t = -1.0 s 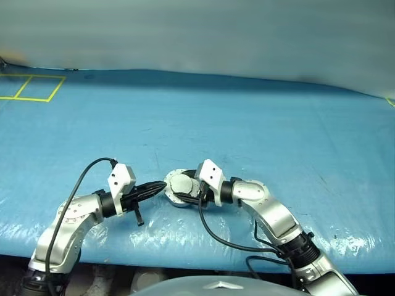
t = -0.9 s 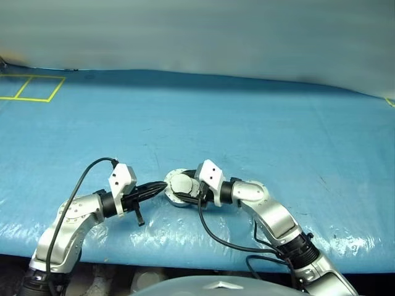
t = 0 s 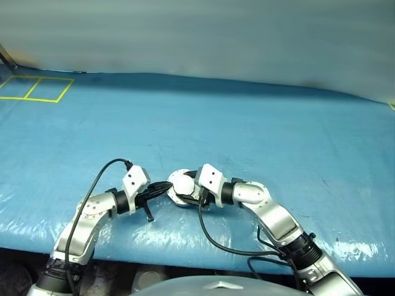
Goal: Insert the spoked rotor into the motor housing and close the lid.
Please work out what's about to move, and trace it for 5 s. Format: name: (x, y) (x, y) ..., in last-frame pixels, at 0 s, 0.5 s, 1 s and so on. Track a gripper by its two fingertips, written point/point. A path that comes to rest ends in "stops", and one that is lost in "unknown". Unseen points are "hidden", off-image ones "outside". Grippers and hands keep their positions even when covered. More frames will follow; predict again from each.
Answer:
round silver motor lid: (184, 186) (187, 186) (186, 186) (187, 186) (188, 187) (184, 183) (179, 177) (179, 173) (183, 170) (186, 161) (177, 151)
cylindrical silver motor housing: (185, 189) (187, 189) (187, 189) (187, 190) (188, 191) (185, 185) (180, 179) (179, 175) (183, 174) (186, 165) (178, 154)
left gripper: (173, 184)/(171, 183) (175, 183)/(173, 181) (175, 182)/(173, 181) (176, 182)/(174, 181) (176, 183)/(174, 181) (173, 181)/(171, 180) (169, 181)/(167, 180) (172, 183)/(170, 181) (175, 176)/(172, 174) (163, 152)/(159, 152) (162, 151)/(159, 154)
right gripper: (177, 195)/(183, 173) (179, 189)/(193, 166) (200, 170)/(214, 165) (199, 184)/(203, 186) (191, 192)/(196, 195) (194, 187)/(197, 191) (189, 176)/(193, 182) (189, 172)/(192, 178) (194, 170)/(196, 176) (199, 162)/(200, 170) (193, 152)/(194, 161)

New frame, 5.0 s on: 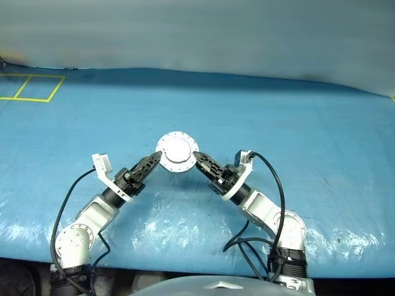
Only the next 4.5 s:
round silver motor lid: (177, 151) (176, 154) (175, 157) (175, 158) (175, 158) (177, 158) (160, 150) (136, 141) (136, 147) (130, 148)
cylindrical silver motor housing: (178, 154) (177, 157) (175, 159) (176, 160) (176, 160) (177, 160) (160, 152) (137, 143) (136, 150) (131, 152)
left gripper: (162, 151)/(159, 154) (175, 149)/(172, 156) (185, 148)/(181, 157) (184, 147)/(180, 157) (183, 146)/(180, 157) (185, 147)/(181, 157) (167, 140)/(164, 150) (143, 131)/(138, 141) (140, 135)/(127, 144) (109, 133)/(90, 142)
right gripper: (193, 152)/(194, 161) (192, 154)/(193, 163) (190, 156)/(193, 166) (190, 156)/(193, 166) (190, 156)/(193, 166) (190, 154)/(193, 165) (191, 154)/(195, 164) (191, 157)/(195, 164) (187, 162)/(191, 171) (186, 164)/(191, 172)

